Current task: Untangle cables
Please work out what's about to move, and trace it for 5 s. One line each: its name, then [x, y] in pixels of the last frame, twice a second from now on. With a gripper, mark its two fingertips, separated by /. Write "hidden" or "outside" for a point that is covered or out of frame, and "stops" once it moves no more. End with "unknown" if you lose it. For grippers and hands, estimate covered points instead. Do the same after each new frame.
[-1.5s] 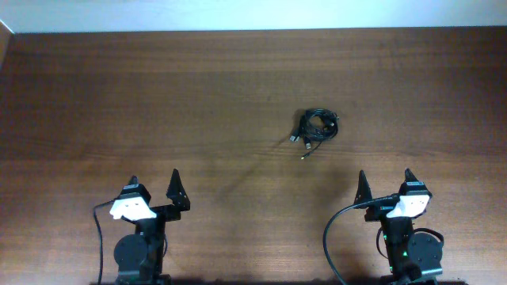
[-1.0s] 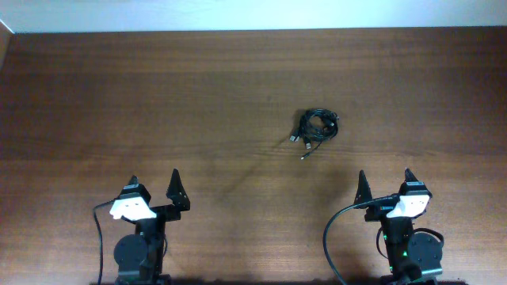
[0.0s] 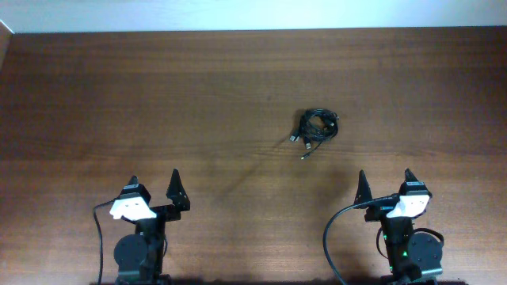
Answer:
tangled black cables: [317, 128] [317, 128] [317, 128] [317, 128] [317, 128] [316, 130] [313, 136] [310, 141] stops
robot's left gripper: [136, 177]/[174, 170] [136, 177]/[174, 170] [136, 177]/[174, 170] [138, 174]/[177, 169] [134, 114]/[183, 121] [250, 96]/[265, 99] [296, 110]/[315, 111] [303, 131]/[303, 131] [294, 137]/[304, 140] [301, 141]/[306, 144] [290, 139]/[308, 142]
robot's right gripper: [364, 172]/[406, 171] [364, 172]/[406, 171] [364, 172]/[406, 171] [364, 172]/[405, 171] [383, 164]/[434, 156] [356, 133]/[393, 136] [366, 130]/[399, 143] [365, 131]/[398, 145] [360, 147]/[392, 161] [353, 147]/[364, 152] [341, 140]/[361, 148]

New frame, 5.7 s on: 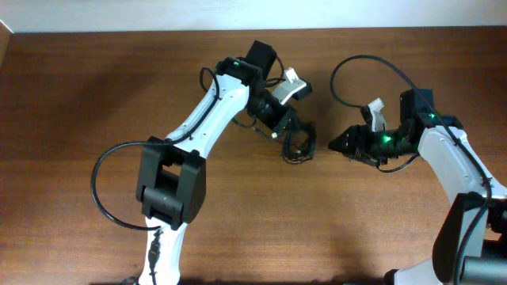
tangled black cables: [295, 141] [290, 145] [290, 143] [298, 125] [311, 126] [323, 127] [283, 142] stops
robot's left gripper: [299, 128]/[301, 130] [283, 127]/[307, 141] [300, 139]/[311, 144] [311, 126]/[311, 126] [326, 113]/[326, 113] [331, 120]/[331, 120] [284, 124]/[299, 132] [253, 101]/[290, 108] stops
robot's right gripper: [331, 145]/[344, 152] [341, 154]/[358, 163] [369, 153]/[389, 169] [355, 149]/[366, 158] [354, 119]/[352, 124] [339, 125]/[339, 125] [363, 162]/[363, 163] [352, 155]/[378, 171] stops

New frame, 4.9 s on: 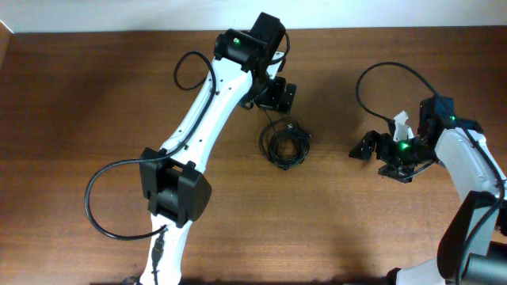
tangled black cables: [285, 143] [285, 143] [285, 143] [287, 140] [296, 130] [311, 138] [318, 123] [322, 127] [323, 128] [317, 129] [297, 128]
robot's left gripper: [251, 101]/[288, 108] [259, 102]/[280, 105] [271, 134]/[292, 139] [269, 154]/[276, 154] [284, 122]/[284, 122] [304, 130]/[304, 130] [308, 113]/[308, 113] [315, 119]/[315, 119] [322, 120]/[322, 120] [334, 126]/[334, 126] [295, 121]/[295, 121]
robot's right gripper: [352, 155]/[378, 171] [353, 149]/[379, 164] [358, 147]/[364, 151] [359, 150]/[369, 156] [342, 130]/[346, 135] [318, 144]/[318, 144] [335, 154]/[341, 157] [338, 135]/[343, 139] [333, 134]/[337, 137] [331, 137]/[334, 139] [317, 132]/[317, 132]

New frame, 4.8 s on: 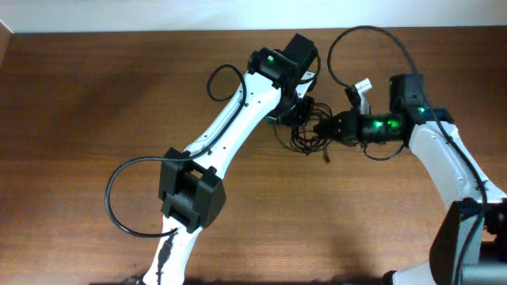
tangled black cables: [308, 130] [280, 126] [253, 121] [245, 117] [243, 113] [244, 115] [255, 144] [262, 162] [262, 162] [266, 160] [265, 155]
robot's left gripper: [296, 122]/[296, 122] [299, 117]/[299, 117] [261, 111]/[261, 111] [234, 113]/[243, 114] [236, 119]/[244, 120] [258, 93]/[258, 93] [275, 130]/[286, 137] [229, 148]/[248, 150] [247, 182]/[257, 182] [254, 179]/[254, 179] [257, 141]/[257, 141]
robot's right gripper: [317, 130]/[318, 130] [321, 157]/[321, 157] [323, 173]/[329, 172] [327, 169]/[340, 170] [333, 170]/[351, 174] [320, 146]/[336, 155] [336, 144]/[337, 144] [338, 152]/[344, 156] [316, 151]/[328, 155] [279, 159]/[298, 162] [288, 164]/[288, 164]

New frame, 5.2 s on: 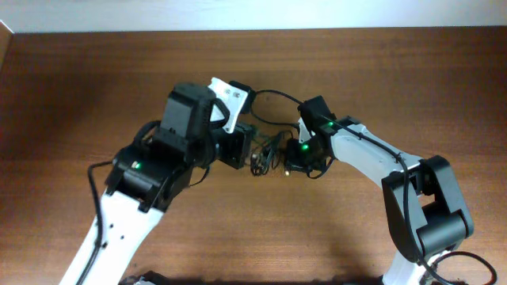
tangled black cables: [265, 152] [257, 151] [290, 168] [290, 170] [288, 167] [283, 159] [278, 158] [279, 159] [275, 159] [281, 156] [282, 161]
robot's left gripper: [253, 128]/[253, 128] [207, 120]/[207, 120] [215, 129]/[234, 131] [260, 152]/[276, 156] [282, 166]/[282, 166] [265, 158]/[265, 158] [264, 161]/[264, 161] [253, 161]/[253, 161] [253, 160]/[253, 160] [262, 150]/[262, 150] [259, 157]/[259, 157]
robot's right gripper: [289, 167]/[289, 167] [295, 162]/[300, 164] [320, 171]/[346, 181] [328, 165]/[349, 173] [326, 175]/[347, 182] [311, 185]/[327, 191] [309, 152]/[309, 152] [337, 147]/[337, 148] [305, 169]/[305, 169] [323, 180]/[326, 180] [316, 149]/[328, 150]

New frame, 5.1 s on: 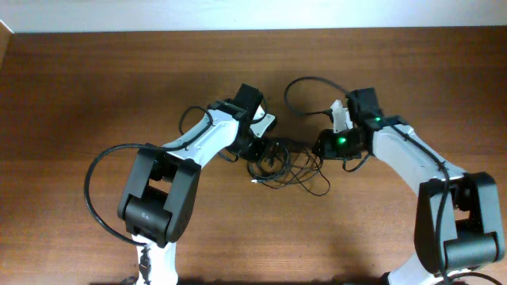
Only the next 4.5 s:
tangled black cables: [282, 163] [287, 164] [290, 152] [284, 135] [277, 144] [283, 158] [287, 160] [287, 154] [287, 154] [277, 149]
robot's left gripper: [261, 157]/[261, 157] [265, 158]/[265, 158] [264, 126]/[264, 126] [240, 123]/[240, 123] [240, 124]/[240, 124] [259, 141]/[259, 141] [262, 131]/[262, 131] [268, 132]/[268, 132] [268, 134]/[268, 134] [254, 129]/[254, 129]
robot's right gripper: [314, 150]/[324, 151] [322, 157]/[334, 157] [351, 138]/[351, 138] [371, 141]/[372, 141] [350, 183]/[350, 183] [329, 204]/[338, 210] [313, 167]/[319, 169] [293, 154]/[303, 154] [288, 154]/[294, 154] [285, 155]/[285, 155]

